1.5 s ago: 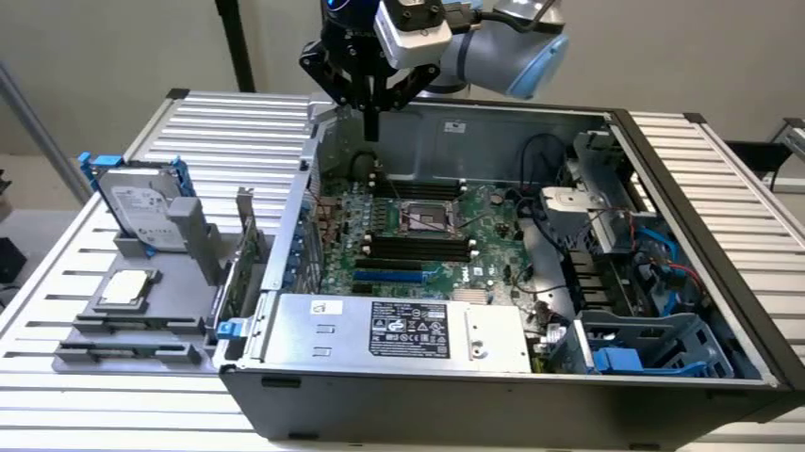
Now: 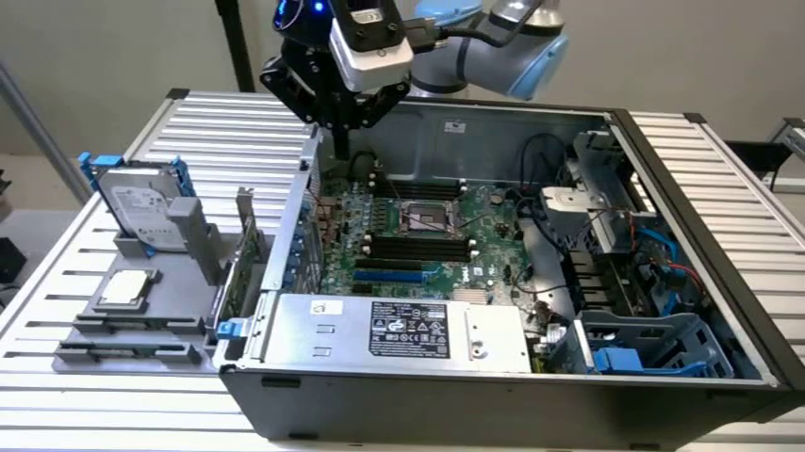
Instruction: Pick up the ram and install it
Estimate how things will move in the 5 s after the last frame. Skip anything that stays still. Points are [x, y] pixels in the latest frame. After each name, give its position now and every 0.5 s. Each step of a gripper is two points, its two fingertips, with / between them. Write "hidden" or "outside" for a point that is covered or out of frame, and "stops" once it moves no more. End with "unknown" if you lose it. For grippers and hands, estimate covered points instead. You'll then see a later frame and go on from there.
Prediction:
gripper: [346, 153]/[346, 153] [323, 158]/[322, 158] [298, 163]/[297, 163] [273, 168]/[273, 168] [248, 174]/[247, 174] [222, 179]/[222, 179] [196, 186]/[196, 186] [171, 192]/[171, 192] [146, 198]/[146, 198] [122, 205]/[121, 205] [99, 212]/[98, 212]

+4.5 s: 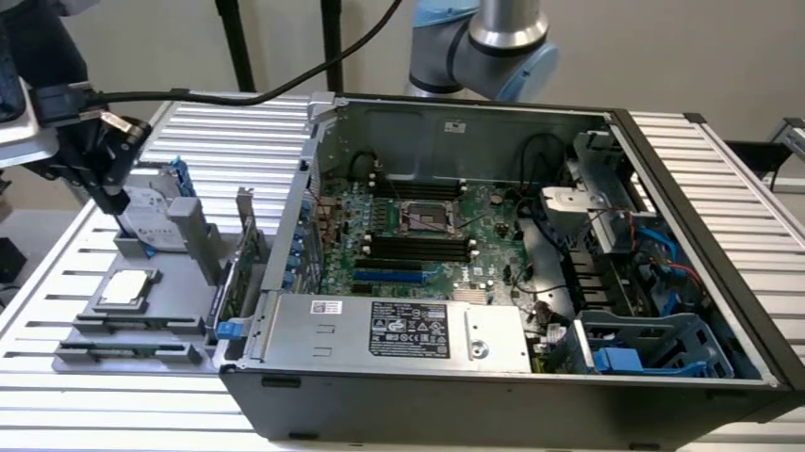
gripper: [122, 205]/[121, 205] [99, 212]/[98, 212] [85, 221]/[84, 221] [79, 227]/[78, 227] [75, 232]/[74, 232] stops

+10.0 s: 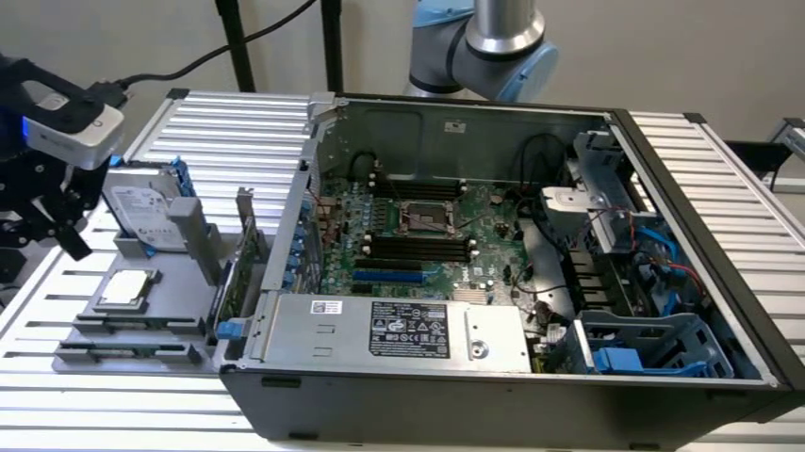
gripper: [81, 250]/[80, 250] [82, 251]/[81, 251] [82, 252]/[81, 252] [83, 253]/[82, 254] [83, 254]/[83, 255] [84, 255]/[83, 256] [84, 257]/[83, 258] [80, 265]/[80, 265] [78, 271]/[77, 272] [77, 274]/[76, 275] [83, 266]/[70, 284]

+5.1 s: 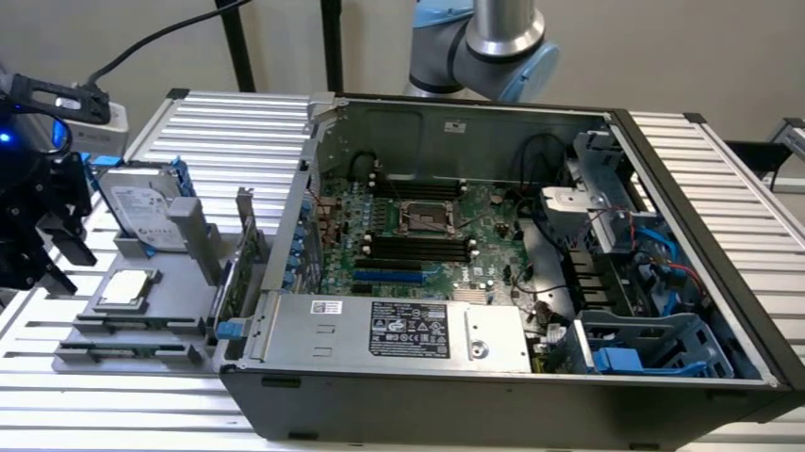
gripper: [83, 265]/[69, 285] [89, 267]/[69, 296] [91, 276]/[72, 305] [93, 284]/[75, 313] [97, 291]/[79, 320] [101, 296]/[84, 325] [105, 301]/[89, 330] [108, 306]/[94, 335] [112, 311]/[98, 339] [116, 316]/[102, 344] [119, 320]/[106, 348]

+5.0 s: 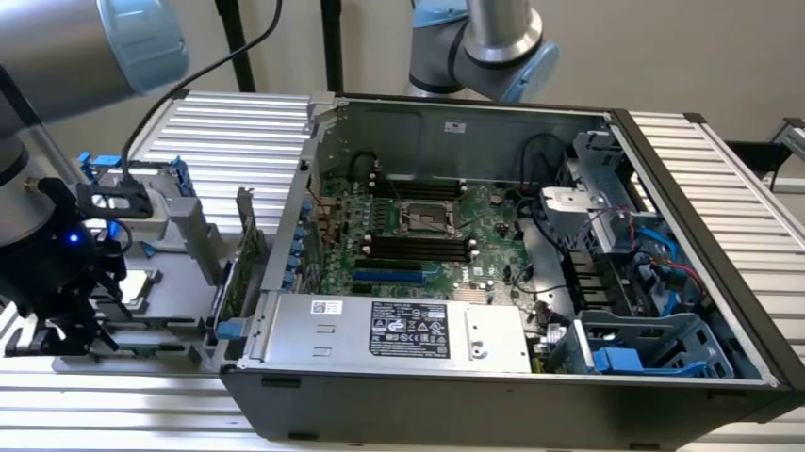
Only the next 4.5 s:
gripper: [119, 320]/[106, 348] [123, 325]/[110, 352] [126, 329]/[114, 356] [130, 333]/[117, 360] [134, 335]/[122, 362] [136, 338]/[125, 365] [135, 341]/[123, 367] [135, 341]/[123, 367] [135, 343]/[127, 362] [136, 344]/[129, 359]

